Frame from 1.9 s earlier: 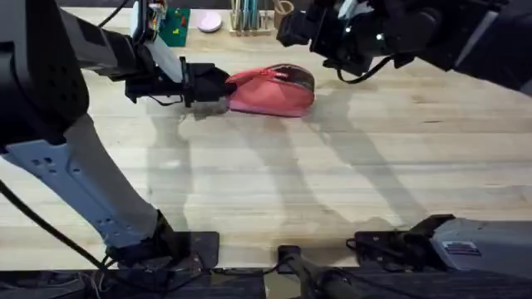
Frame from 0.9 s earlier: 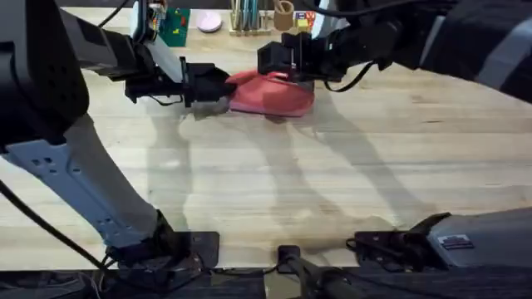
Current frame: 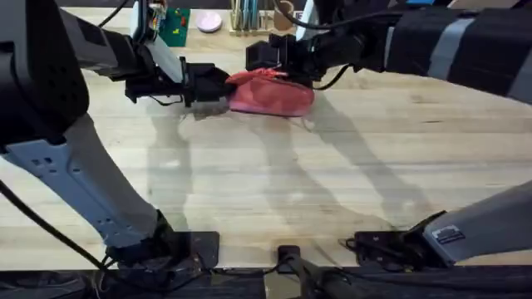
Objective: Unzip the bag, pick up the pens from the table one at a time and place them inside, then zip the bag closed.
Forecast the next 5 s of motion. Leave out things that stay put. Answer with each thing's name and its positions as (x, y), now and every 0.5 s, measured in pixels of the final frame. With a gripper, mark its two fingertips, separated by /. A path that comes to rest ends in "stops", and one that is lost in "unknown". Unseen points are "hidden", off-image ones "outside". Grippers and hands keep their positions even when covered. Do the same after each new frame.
robot's right gripper: (251, 66)/(283, 73) (241, 62)/(271, 71) (237, 60)/(266, 70) (232, 48)/(262, 59) (241, 61)/(276, 69) (231, 79)/(277, 82) (226, 78)/(274, 83) (224, 83)/(268, 88) (226, 81)/(270, 86) (229, 78)/(271, 85) (227, 77)/(265, 84)

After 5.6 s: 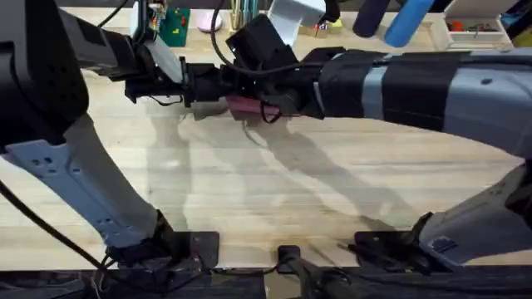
robot's right gripper: (236, 76)/(266, 82) (242, 79)/(259, 82) (246, 78)/(262, 82) (257, 81)/(260, 81) (259, 81)/(259, 81) (263, 76)/(263, 76) (277, 72)/(277, 72) (293, 70)/(293, 70) (318, 65)/(318, 65) (333, 74)/(333, 74) (329, 79)/(329, 79)

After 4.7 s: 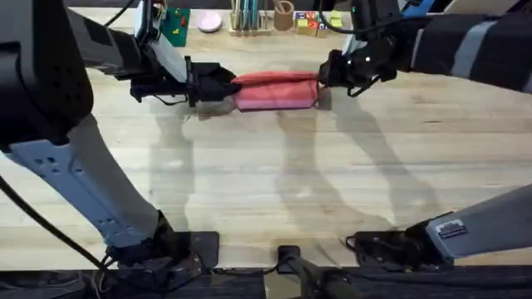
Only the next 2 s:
robot's left gripper: (239, 82)/(239, 82) (236, 82)/(236, 82) (235, 81)/(235, 82) (231, 69)/(237, 95) (211, 48)/(224, 77)
robot's right gripper: (329, 80)/(330, 80) (334, 69)/(368, 73) (333, 65)/(378, 60) (334, 64)/(379, 60) (336, 69)/(382, 61)

